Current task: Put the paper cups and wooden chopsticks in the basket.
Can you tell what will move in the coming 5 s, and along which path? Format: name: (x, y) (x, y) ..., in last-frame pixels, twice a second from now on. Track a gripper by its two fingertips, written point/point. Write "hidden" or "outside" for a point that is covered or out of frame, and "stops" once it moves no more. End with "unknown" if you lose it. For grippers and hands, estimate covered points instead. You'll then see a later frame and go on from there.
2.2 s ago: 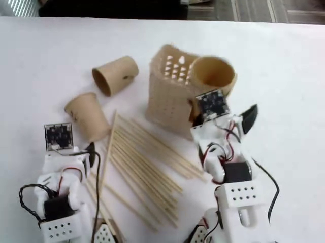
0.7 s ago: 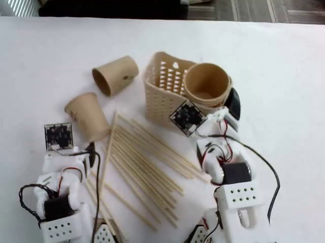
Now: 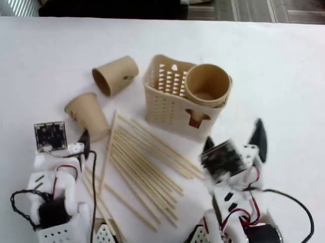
brown paper cup: (115, 75) (115, 75) (115, 75) (115, 75) hidden (106, 24) (147, 35) (182, 50) (190, 76) (196, 81) (203, 84)
left gripper: (57, 130)/(87, 130) (61, 117)/(91, 116) (83, 90)/(113, 92) (96, 78)/(119, 80) (96, 60)/(112, 62) (99, 28)/(117, 33) (139, 37)/(151, 50) (172, 51)/(180, 70) (180, 76)/(187, 96) (183, 73)/(193, 93) (185, 71)/(201, 92)
right gripper: (209, 136)/(260, 118) (238, 130)/(251, 131) (249, 130)/(259, 133) stops

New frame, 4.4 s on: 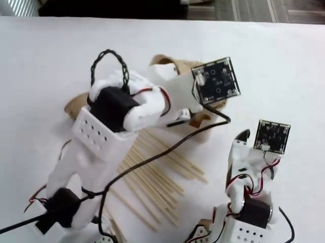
brown paper cup: (195, 80) (202, 83) (206, 85) stops
brown paper cup: (88, 116) (88, 116) (88, 116) (88, 116) (88, 116) (88, 117) (93, 119) (99, 110) (102, 74) (138, 48) (181, 62)
left gripper: (183, 73)/(192, 93) (184, 71)/(200, 93) (152, 73)/(169, 95) (67, 81)/(81, 103) (68, 92)/(83, 114) (73, 100)/(84, 119) (81, 102)/(86, 117) (92, 96)/(90, 112) (98, 70)/(94, 87) (128, 59)/(131, 74) (174, 75)/(177, 87)

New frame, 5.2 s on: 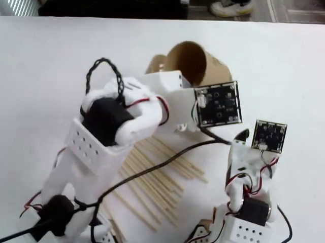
brown paper cup: (198, 68) (202, 70) (204, 71) (208, 79) (206, 87) stops
left gripper: (192, 81)/(196, 92) (190, 68)/(199, 84) (191, 59)/(205, 74) (195, 68)/(208, 82) (195, 79)/(210, 93) (177, 65)/(195, 81) (94, 52)/(117, 59) (37, 93)/(61, 96) (43, 135)/(60, 138) (54, 144)/(67, 146) (55, 144)/(68, 146)
right gripper: (248, 129)/(257, 132) (248, 129)/(257, 132) (248, 129)/(257, 132) (248, 129)/(257, 132) (248, 129)/(257, 132) (249, 129)/(258, 132) (256, 129)/(268, 132) (240, 129)/(258, 128) (179, 141)/(196, 128) (144, 149)/(159, 134) (143, 148)/(156, 135)

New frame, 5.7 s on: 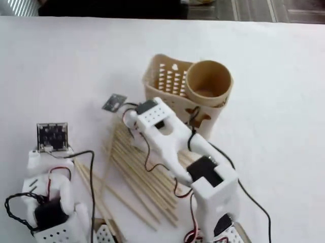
wooden chopstick: (109, 157) (108, 157) (108, 157) (109, 157) (106, 159) (101, 161) stops
wooden chopstick: (154, 147) (149, 141) (145, 129) (139, 114) (132, 91) (139, 55) (162, 26) (161, 47) (157, 71) (157, 76) (157, 76)
wooden chopstick: (169, 154) (166, 154) (161, 146) (154, 134) (144, 115) (147, 79) (165, 49) (165, 67) (165, 78) hidden (165, 80)
wooden chopstick: (152, 149) (149, 143) (144, 132) (141, 125) (131, 126) (117, 133) stops
right gripper: (141, 146)/(151, 138) (141, 139)/(146, 134) (137, 128)/(143, 124) (134, 113)/(140, 109) (128, 90)/(135, 87) (133, 49)/(142, 46) (153, 15)/(163, 13) (160, 44)/(169, 43) (159, 67)/(172, 63) (146, 122)/(160, 113) (138, 151)/(150, 140)

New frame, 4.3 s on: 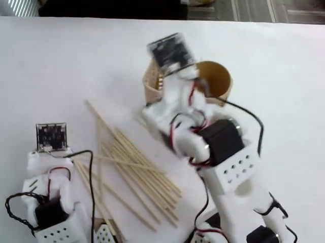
wooden chopstick: (149, 160) (149, 160) (149, 160) (149, 160) (150, 158) (151, 149) (149, 123) (145, 89) (146, 70) (155, 73) (164, 76)
wooden chopstick: (144, 170) (144, 170) (146, 168) (147, 167) (151, 162) (154, 153) (152, 130) (149, 101) (150, 84) (157, 86) (165, 88)
wooden chopstick: (141, 159) (141, 159) (141, 158) (142, 157) (144, 155) (146, 145) (144, 116) (139, 77) (140, 52) (151, 51) (162, 49)
right gripper: (151, 103)/(166, 95) (138, 151)/(151, 139) (138, 152)/(149, 142) (137, 154)/(147, 145) (139, 152)/(144, 147) (139, 141)/(145, 136) (136, 117)/(145, 112) (133, 85)/(145, 81) (135, 67)/(149, 64) (146, 69)/(158, 67) (157, 71)/(168, 70)

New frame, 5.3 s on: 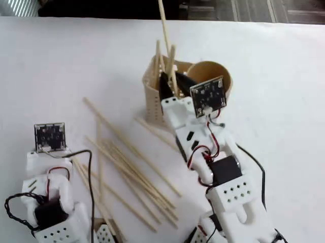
wooden chopstick: (113, 129) (113, 129) (113, 129) (113, 129) (113, 129) (113, 129) (113, 129) (113, 129) (113, 129) (114, 129) (109, 118)
wooden chopstick: (170, 78) (158, 86) (157, 81) (158, 79) stops
wooden chopstick: (169, 89) (164, 81) (163, 77) stops
wooden chopstick: (168, 48) (164, 70) (170, 77) (168, 75) (153, 76) (151, 117) (157, 147) (158, 149) stops
right gripper: (163, 72)/(174, 71) (166, 79)/(181, 72) (159, 104)/(175, 97) (148, 104)/(164, 101) (143, 104)/(159, 101) (148, 113)/(163, 109) (146, 136)/(160, 128) (132, 153)/(145, 141) (118, 148)/(131, 135) (122, 140)/(127, 135) (121, 132)/(126, 127)

